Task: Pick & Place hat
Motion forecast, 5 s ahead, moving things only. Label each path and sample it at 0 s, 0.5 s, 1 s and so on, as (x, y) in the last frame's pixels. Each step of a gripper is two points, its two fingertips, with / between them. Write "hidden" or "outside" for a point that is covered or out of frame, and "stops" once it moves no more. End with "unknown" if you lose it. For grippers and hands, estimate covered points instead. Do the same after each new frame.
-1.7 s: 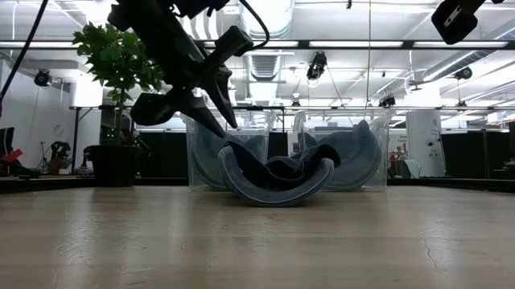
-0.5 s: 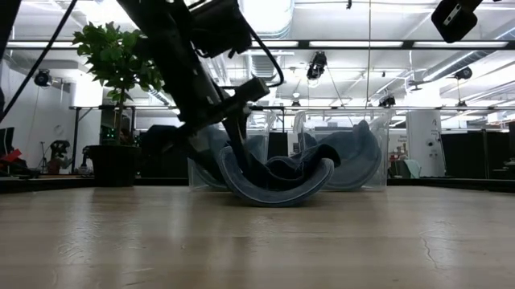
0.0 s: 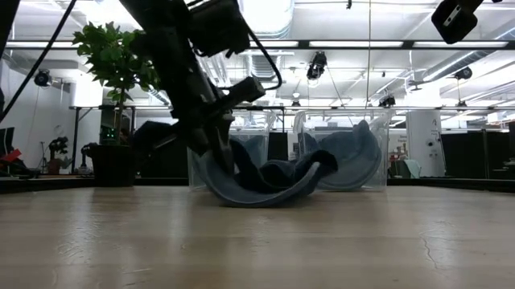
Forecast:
dark blue denim cap: (268, 175) (274, 51) hidden hidden hidden (314, 13) (307, 17) (307, 14) (307, 10) (311, 7) (318, 9)
robot's left gripper: (222, 175)/(224, 175) (226, 67)/(226, 66) outside outside outside (279, 10)/(279, 10) (274, 14)/(275, 14) (275, 12)/(275, 12) (275, 4)/(275, 4) outside (277, 4)/(282, 1)
robot's right gripper: outside outside outside outside outside outside outside outside outside outside (340, 1)/(341, 1)

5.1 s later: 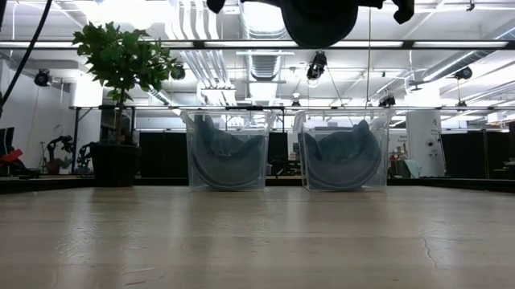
dark blue denim cap: (319, 10) (342, 3) (359, 11) (343, 9) (338, 29) (330, 73) (330, 98) (335, 117) (338, 129) (339, 129) (340, 136)
robot's left gripper: (277, 5)/(283, 0) (245, 28)/(253, 23) (188, 66)/(196, 61) (169, 73)/(176, 67) stops
robot's right gripper: (341, 1)/(341, 2) outside (383, 18)/(383, 19) (378, 10)/(378, 10) (369, 35)/(370, 36) (359, 60)/(359, 61) (354, 95)/(354, 96) (352, 110)/(353, 110) (350, 106)/(359, 110) (355, 78)/(360, 80) (347, 110)/(347, 110)

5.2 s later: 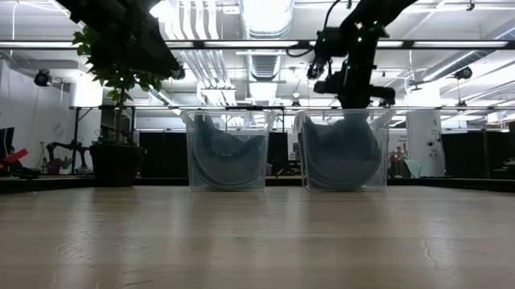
robot's left gripper: (170, 71)/(177, 66) (170, 71)/(177, 66) (169, 66)/(175, 60) (152, 27)/(156, 20) (142, 16)/(135, 2) (150, 40)/(148, 29) (131, 34)/(128, 23) (133, 61)/(131, 52) (135, 86)/(134, 78) (136, 95)/(136, 88) (138, 109)/(137, 105)
robot's right gripper: (347, 123)/(347, 123) (344, 127)/(344, 127) (360, 23)/(360, 23) outside (423, 2)/(423, 2) outside outside (410, 46)/(410, 46) (406, 67)/(406, 67) stops

